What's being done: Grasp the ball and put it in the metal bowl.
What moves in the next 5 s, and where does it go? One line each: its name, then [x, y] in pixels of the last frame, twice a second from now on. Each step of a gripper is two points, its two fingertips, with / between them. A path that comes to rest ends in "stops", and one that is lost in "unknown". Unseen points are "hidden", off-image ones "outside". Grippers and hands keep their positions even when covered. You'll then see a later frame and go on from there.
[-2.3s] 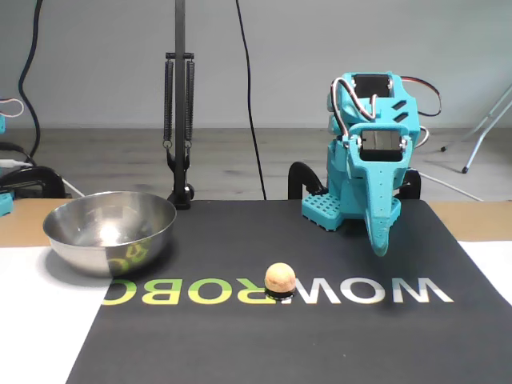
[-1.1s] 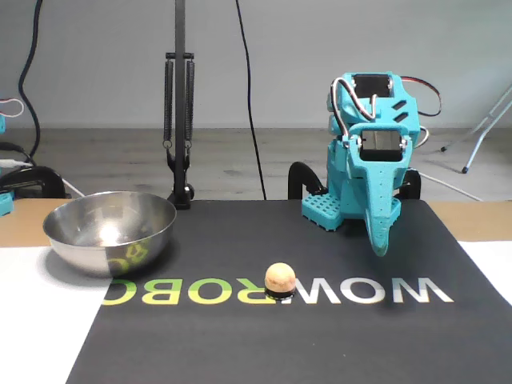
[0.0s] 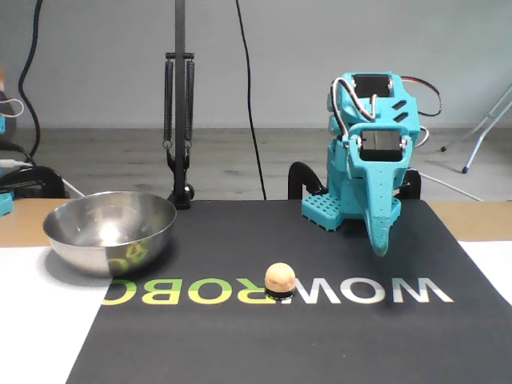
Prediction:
gripper: [381, 249]/[381, 248] [381, 249]/[381, 248] [383, 249]/[383, 248] [383, 226]/[383, 225] [383, 195]/[383, 195] [383, 201]/[383, 201] [357, 205]/[358, 205] [342, 217]/[342, 218] [328, 216]/[329, 216] [314, 214]/[315, 215] [301, 215]/[301, 216]

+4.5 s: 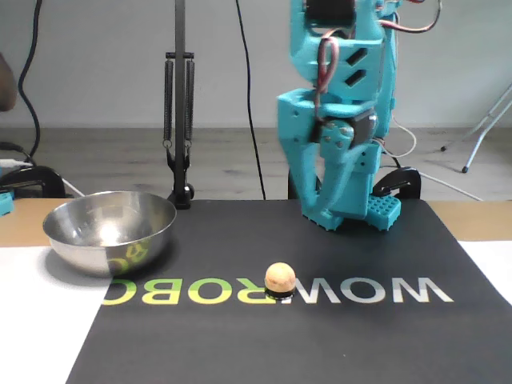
gripper: [314, 214]/[315, 215] [301, 215]/[301, 216] [298, 246]/[299, 246] [292, 248]/[306, 253] [292, 250]/[321, 260] [280, 254]/[310, 264] [282, 260]/[320, 274] [286, 262]/[329, 279] [282, 270]/[324, 288] [276, 275]/[316, 294] [276, 275]/[317, 294]

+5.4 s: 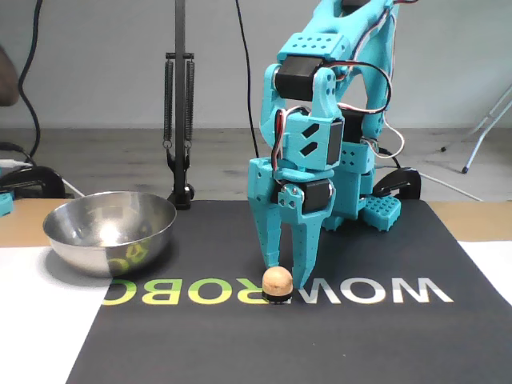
tan ball with black base: [277, 285] [277, 285] [278, 287] [276, 286] [278, 286] [280, 286] [278, 286] [266, 276] [234, 231] [200, 195] [166, 187]
gripper: [276, 275]/[320, 295] [275, 274]/[320, 295] [270, 281]/[316, 302] [264, 283]/[308, 306] [269, 285]/[316, 307] [270, 285]/[316, 307] [270, 286]/[309, 305] [255, 280]/[293, 299] [228, 228]/[256, 246] [191, 192]/[204, 207] [163, 190]/[165, 206]

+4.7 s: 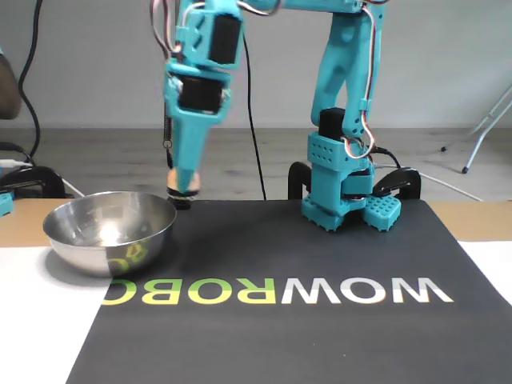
tan ball with black base: [183, 183] [155, 190] [137, 198] [131, 207] [118, 214] [108, 220] [107, 220] [107, 221] [117, 227] [132, 235] [133, 235]
gripper: [178, 183]/[187, 197] [147, 193]/[144, 209] [137, 202]/[129, 219] [133, 210]/[100, 223] [121, 214]/[78, 223] [115, 223]/[72, 232] [114, 223]/[72, 232] [115, 222]/[65, 233] [115, 222]/[63, 233] [115, 222]/[63, 233] [115, 223]/[68, 233]

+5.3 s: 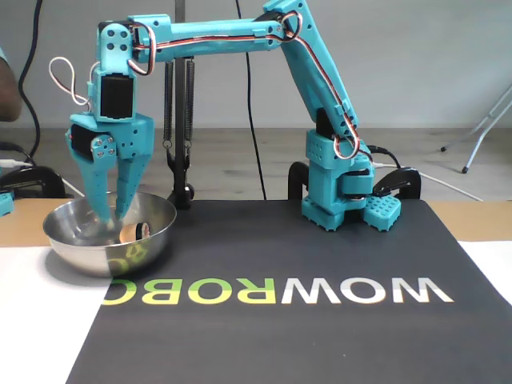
gripper: [114, 223]/[102, 225] [114, 221]/[110, 222] [116, 224]/[112, 225] [139, 226]/[135, 227] [198, 227]/[195, 229] [294, 233]/[295, 235] [359, 241]/[360, 243] [395, 257]/[397, 258] [409, 266]/[411, 266] [411, 257]/[413, 254] [409, 236]/[411, 232]

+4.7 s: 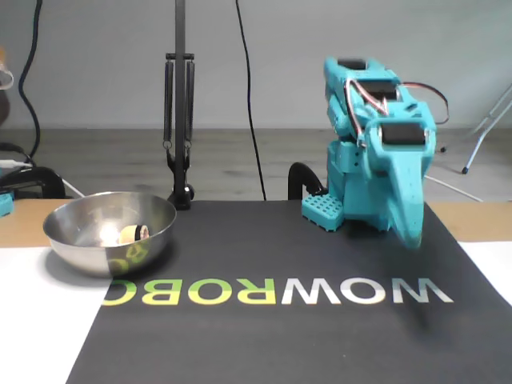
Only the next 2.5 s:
gripper: [414, 238]/[415, 234] [406, 235]/[407, 232] [399, 249]/[400, 246] stops

